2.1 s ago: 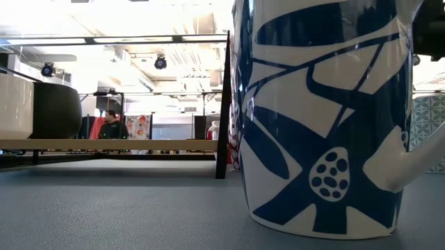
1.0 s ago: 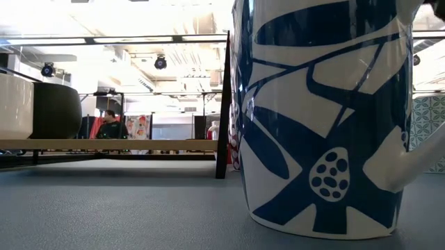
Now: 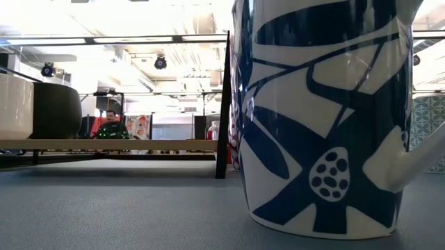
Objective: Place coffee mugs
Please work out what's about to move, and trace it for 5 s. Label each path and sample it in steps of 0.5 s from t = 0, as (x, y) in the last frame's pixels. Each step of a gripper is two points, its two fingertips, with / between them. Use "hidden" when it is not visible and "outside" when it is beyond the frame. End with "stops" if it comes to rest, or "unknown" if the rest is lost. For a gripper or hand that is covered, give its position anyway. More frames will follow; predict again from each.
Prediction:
red and white two-tone mug: hidden hidden hidden hidden hidden (220, 142) (211, 142) (195, 141) stops
robot's left gripper: outside (119, 3)/(122, 1) (112, 8)/(114, 6) (109, 9)/(112, 8) (108, 10)/(110, 8) (108, 9)/(110, 8) (107, 9)/(109, 7) (107, 9)/(109, 7) (111, 19)/(112, 18) (121, 31)/(123, 31) (157, 44)/(160, 43)
robot's right gripper: (279, 55)/(281, 56) (254, 87)/(259, 89) (240, 108)/(248, 112) (237, 121)/(245, 125) (239, 124)/(242, 126) (230, 118)/(232, 119) (222, 114)/(223, 115) (205, 113)/(207, 114) (204, 110)/(206, 113) (210, 103)/(216, 109) (253, 94)/(258, 97)

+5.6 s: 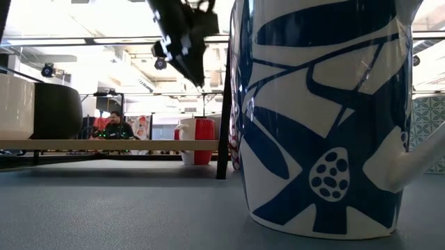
red and white two-tone mug: (196, 141) (196, 141) (195, 141) (189, 138) (190, 126) (181, 103) (153, 102) (118, 100) (80, 98) (60, 98) (53, 97)
robot's left gripper: (199, 86)/(203, 86) (196, 107)/(199, 108) (193, 123)/(196, 124) (199, 128)/(200, 128) (196, 113)/(196, 113) (188, 84)/(188, 83) (158, 80)/(158, 80) (131, 78)/(131, 77) (80, 75)/(80, 75) (67, 77)/(67, 76) (57, 78)/(56, 77)
robot's right gripper: (299, 90)/(303, 94) (322, 81)/(325, 86) (340, 92)/(342, 97) (342, 89)/(343, 94) (349, 79)/(350, 86) (348, 77)/(349, 85) (347, 88)/(348, 96) stops

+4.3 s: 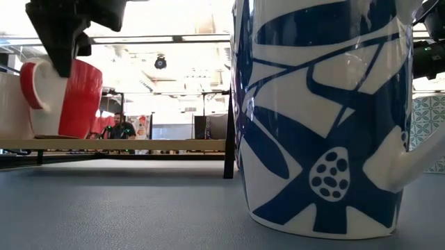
red and white two-tone mug: (63, 98) (56, 97) (50, 97) stops
robot's left gripper: (66, 78)/(66, 77) (63, 79)/(62, 79) (49, 74)/(48, 73) (54, 80)/(53, 79) (56, 76)/(55, 74) (58, 66)/(55, 60) (67, 43)/(64, 34) (78, 46)/(75, 40) (132, 7)/outside outside outside
robot's right gripper: (347, 89)/(348, 97) (347, 89)/(348, 97) (347, 89)/(348, 97) (347, 89)/(348, 97) (347, 89)/(348, 97) (347, 89)/(348, 97) (347, 89)/(348, 97) (347, 89)/(348, 97) (347, 94)/(349, 100) (352, 93)/(356, 102) (354, 87)/(357, 96)

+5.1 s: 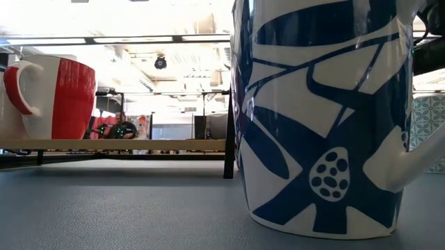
red lattice-patterned mug: (248, 139) (248, 139) (248, 139) (248, 139) (248, 139) (248, 139) (248, 139) hidden hidden (232, 124) (211, 126)
robot's left gripper: outside outside outside outside outside outside outside outside outside outside (113, 2)/outside
robot's right gripper: (354, 87)/(357, 96) (347, 65)/(347, 75) (325, 74)/(329, 81) (307, 87)/(312, 93) (282, 82)/(288, 88) (267, 95)/(273, 100) (267, 117)/(272, 121) (270, 113)/(270, 114) (270, 119)/(271, 119) (247, 107)/(248, 107) (222, 110)/(222, 110)

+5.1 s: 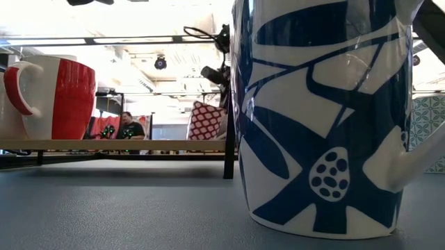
red lattice-patterned mug: (206, 126) (199, 131) (191, 137) (184, 142) (184, 142) (184, 142) (184, 142) (184, 142) (184, 142) (183, 141) (167, 125)
robot's left gripper: (112, 2)/outside (106, 2)/outside (102, 2)/outside (103, 2)/outside (106, 5)/outside (124, 30)/(128, 24) (140, 71)/(144, 68) (166, 101)/(171, 100) (165, 120)/(170, 120) (173, 132)/(175, 132) (176, 118)/(176, 118)
robot's right gripper: (218, 111)/(218, 111) (203, 119)/(204, 119) (195, 120)/(198, 122) (199, 103)/(204, 106) (242, 85)/(247, 87) (277, 72)/(279, 76) (306, 99)/(309, 103) (317, 119)/(320, 122) stops

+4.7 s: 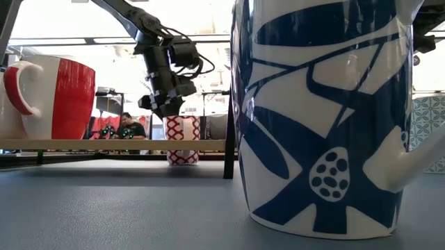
red lattice-patterned mug: (182, 140) (158, 115) (133, 90) (112, 103) (106, 110) (102, 112) stops
robot's left gripper: (175, 131)/(176, 131) (172, 108)/(173, 108) (131, 86)/(131, 86) (112, 96)/(112, 95) (106, 101)/(106, 101) (99, 102)/(99, 102) (102, 103)/(103, 103) (93, 106)/(94, 105) (95, 103)/(96, 103) (97, 92)/(98, 92) (108, 81)/(110, 80)

